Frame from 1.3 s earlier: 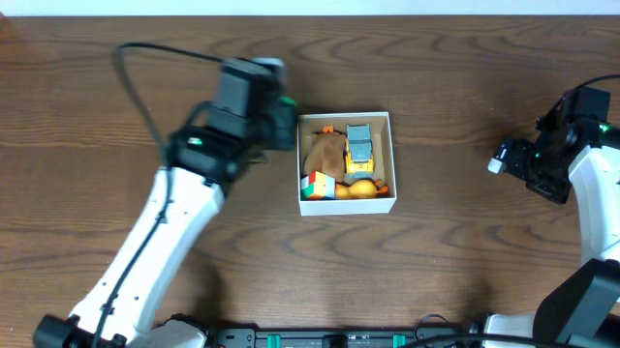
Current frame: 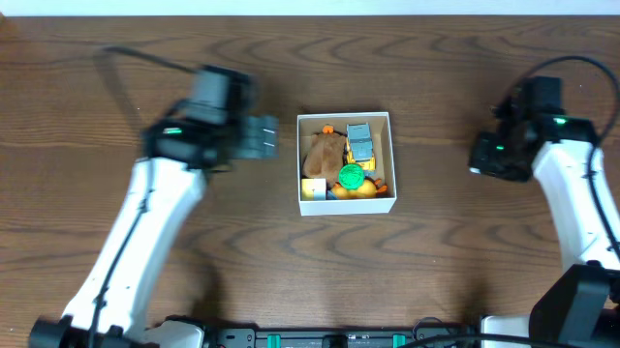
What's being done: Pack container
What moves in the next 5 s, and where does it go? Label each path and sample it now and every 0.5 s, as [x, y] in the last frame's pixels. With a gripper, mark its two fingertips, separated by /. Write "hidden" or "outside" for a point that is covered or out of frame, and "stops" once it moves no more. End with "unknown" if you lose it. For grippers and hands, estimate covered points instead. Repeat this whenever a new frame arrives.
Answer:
green round toy: [351, 176] [348, 175] [345, 175] [340, 175] [327, 178] stops
white cardboard box: [346, 163] [342, 163] [338, 163] [332, 163] [321, 165] stops
multicolored puzzle cube: [315, 189] [313, 191] [310, 192] [305, 193] [291, 192] stops
robot's left gripper: [221, 134]/[268, 135] [128, 151]/[172, 128] [131, 151]/[175, 128] [135, 150]/[178, 127] [136, 149]/[179, 127] [131, 107]/[183, 95] [131, 117]/[187, 107] [137, 167]/[202, 168] [145, 210]/[205, 210] [149, 233]/[208, 233] [149, 233]/[208, 233]
robot's right gripper: [471, 162]/[488, 167] [402, 159]/[410, 159] [383, 150]/[393, 149] [390, 177]/[400, 177] [375, 176]/[384, 175] [410, 93]/[457, 90] [461, 90]/[519, 91] [488, 168]/[549, 177] [493, 203]/[553, 214] [486, 230]/[545, 239] [473, 227]/[529, 234]

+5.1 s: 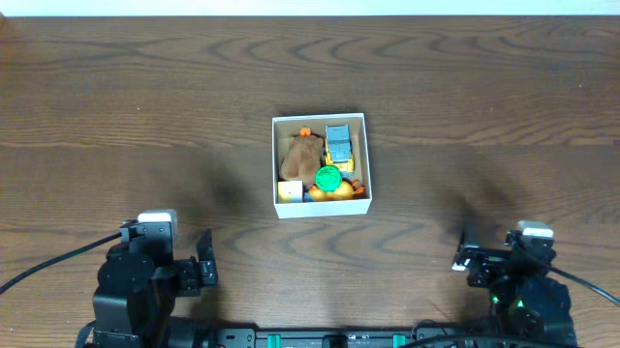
robot's left gripper: [149, 233]/[208, 233] [149, 233]/[207, 233] [149, 233]/[207, 233] [149, 233]/[207, 233] [148, 244]/[205, 243] [152, 245]/[206, 240] [155, 197]/[208, 192] [162, 197]/[214, 196] stops
robot's right gripper: [467, 224]/[520, 230] [453, 192]/[505, 192] [440, 199]/[493, 191] stops

